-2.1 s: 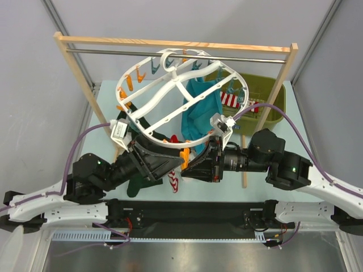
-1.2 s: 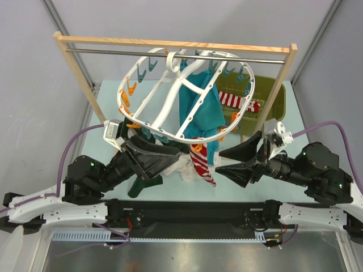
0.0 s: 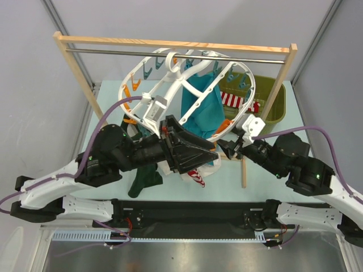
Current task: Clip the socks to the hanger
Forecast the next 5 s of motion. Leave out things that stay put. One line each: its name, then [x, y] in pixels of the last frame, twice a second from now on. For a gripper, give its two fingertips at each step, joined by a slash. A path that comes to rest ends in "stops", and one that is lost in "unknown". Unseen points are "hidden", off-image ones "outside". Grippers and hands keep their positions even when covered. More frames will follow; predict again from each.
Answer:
white round clip hanger: [187, 95] [178, 96] [167, 96] [167, 96] [168, 96] [168, 96] [168, 96] [169, 96] [171, 95] [170, 94] [167, 91]
red and white striped sock: [192, 164] [174, 163] [153, 162] [167, 165] [164, 164] [166, 167] [164, 164] [166, 162] [171, 166] [174, 168] [180, 151]
robot's left gripper: [214, 145]/[217, 154] [172, 139]/[175, 145] [163, 145]/[165, 149] [169, 150]/[172, 155] [165, 154]/[166, 160] [172, 156]/[174, 161] [166, 152]/[167, 156] [174, 150]/[174, 153] [183, 151]/[183, 157] [181, 152]/[181, 158] [189, 151]/[191, 154]
robot's right gripper: [213, 137]/[222, 125] [187, 145]/[189, 138] [179, 151]/[184, 140] [182, 169]/[189, 151] [179, 163]/[186, 148] [177, 153]/[184, 141] [176, 149]/[180, 143] [181, 151]/[184, 146] [183, 158]/[185, 154] [185, 157]/[186, 155] [187, 146]/[188, 147]

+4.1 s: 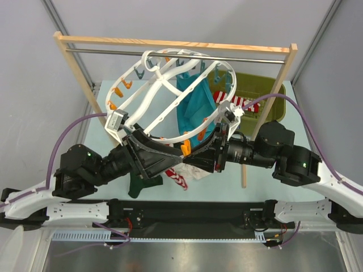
red and white striped sock: [171, 167] [175, 168] [179, 151] [174, 151] [182, 145] [178, 164] [179, 157] [177, 153] [175, 155] [174, 157] [172, 160]
robot's left gripper: [183, 151]/[183, 157] [181, 152]/[181, 158] [191, 150]/[193, 153] [187, 139]/[186, 142] [196, 135]/[196, 135] [191, 142]/[189, 143] [191, 141]/[193, 143] [197, 137]/[200, 138] [195, 135]/[197, 135] stops
robot's right gripper: [183, 159]/[185, 155] [186, 155]/[187, 154] [188, 147]/[188, 148] [191, 149]/[191, 150] [193, 153]/[193, 153] [196, 154]/[196, 155] [193, 154]/[193, 154] [192, 153]/[192, 154] [192, 154]/[192, 155] [193, 153]/[192, 156] [208, 149]/[213, 147]

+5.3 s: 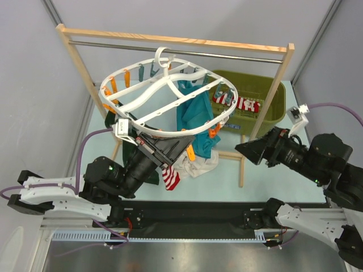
white round clip hanger: [168, 96] [173, 95] [173, 95] [172, 95] [172, 95] [172, 95] [172, 95] [172, 95] [170, 94] [166, 91] [163, 90]
red and white striped sock: [170, 162] [166, 162] [167, 162] [165, 162] [167, 162] [168, 163] [168, 162] [167, 162] [165, 161] [161, 159] [167, 159]
robot's left gripper: [191, 136]/[192, 136] [188, 138]/[188, 137] [186, 138]/[187, 137] [187, 137]/[188, 136] [189, 137]/[190, 137] [188, 138]/[189, 137] [188, 138]/[189, 137] [188, 138]/[189, 137] [186, 137]/[187, 137] [181, 132]/[183, 131] [184, 133]/[185, 131]
robot's right gripper: [236, 145]/[248, 145] [272, 145]/[278, 149] [311, 123]/[318, 135] [274, 79]/[290, 92] [239, 105]/[257, 109] [243, 121]/[254, 124] [249, 102]/[249, 102] [250, 87]/[254, 89] [233, 104]/[249, 108] [237, 92]/[253, 97] [226, 93]/[239, 96]

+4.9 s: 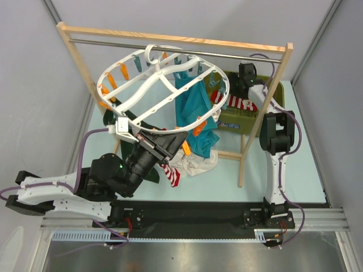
red and white striped sock: [234, 101] [234, 101] [236, 96] [240, 89] [238, 92] [241, 99] [243, 101] stops
robot's right gripper: [226, 92]/[238, 96] [230, 97]/[242, 99] [237, 98]/[237, 98] [253, 79]/[253, 79] [247, 85]/[247, 85] [252, 91]/[252, 91] [236, 95]/[250, 96] [251, 86]/[256, 91] [254, 95]/[259, 105] [256, 103]/[261, 111] [258, 106]/[258, 106]

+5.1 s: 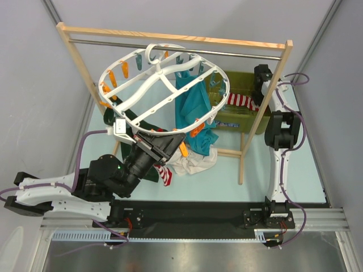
red and white striped sock: [243, 101] [243, 101] [243, 101] [242, 101] [246, 98] [248, 89] [247, 88] [244, 102] [242, 106] stops
robot's right gripper: [257, 104]/[257, 104] [257, 88]/[259, 91] [243, 95]/[249, 102] [246, 102]/[249, 105] [250, 101]/[250, 101] [258, 79]/[258, 79] [254, 77]/[254, 77] [249, 101]/[250, 101] [246, 96]/[258, 100] [255, 93]/[264, 101] [253, 105]/[257, 108]

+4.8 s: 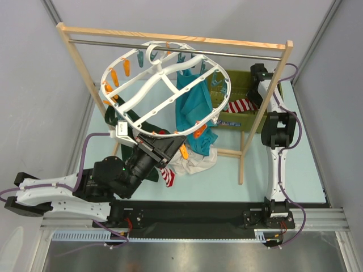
red and white striped sock: [242, 106] [242, 105] [243, 104] [243, 104] [243, 104] [243, 103] [246, 99] [259, 83] [284, 34] [289, 8] [267, 77]
robot's right gripper: [253, 102]/[260, 108] [255, 106]/[255, 106] [265, 78]/[265, 78] [255, 86]/[263, 92] [255, 99]/[264, 105] [257, 101]/[257, 101] [261, 89]/[261, 89] [267, 81]/[267, 81] [295, 30]/[295, 30] outside [280, 33]/[280, 33]

